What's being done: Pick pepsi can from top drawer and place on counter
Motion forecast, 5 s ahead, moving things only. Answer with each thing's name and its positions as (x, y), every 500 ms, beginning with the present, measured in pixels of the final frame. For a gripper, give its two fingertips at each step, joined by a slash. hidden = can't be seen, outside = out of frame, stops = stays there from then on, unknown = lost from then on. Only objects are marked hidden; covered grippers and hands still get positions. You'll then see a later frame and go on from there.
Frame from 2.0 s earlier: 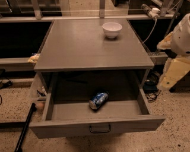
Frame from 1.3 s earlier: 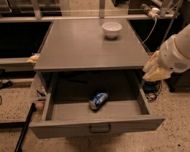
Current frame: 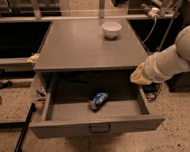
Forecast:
robot gripper: (131, 77)/(131, 81) (131, 84)/(131, 88) (127, 88)/(127, 91) (123, 86)/(123, 96) (120, 77)/(118, 109) (114, 76)/(113, 110) (109, 81)/(107, 108) (104, 83)/(104, 109) (102, 84)/(102, 111) (99, 85)/(100, 112) (96, 86)/(98, 113)

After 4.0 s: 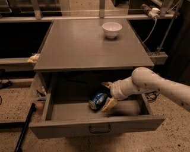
blue pepsi can: (99, 100) (99, 100) (99, 100) (96, 100) (98, 99) (103, 97) (109, 88) (111, 75) (109, 67) (107, 64) (106, 61)
robot gripper: (102, 84)/(102, 111) (99, 85)/(100, 112) (96, 86)/(98, 113) (97, 90)/(98, 107) (100, 91)/(101, 104) (106, 90)/(107, 103) (113, 81)/(113, 95) (115, 67)/(115, 83) (113, 59)/(113, 75) (112, 56)/(111, 72) (110, 53)/(109, 69)

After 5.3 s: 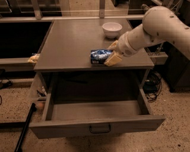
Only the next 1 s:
blue pepsi can: (102, 57) (99, 55) (98, 53)
robot gripper: (107, 50)/(105, 64) (104, 48)/(102, 62) (103, 47)/(101, 61)

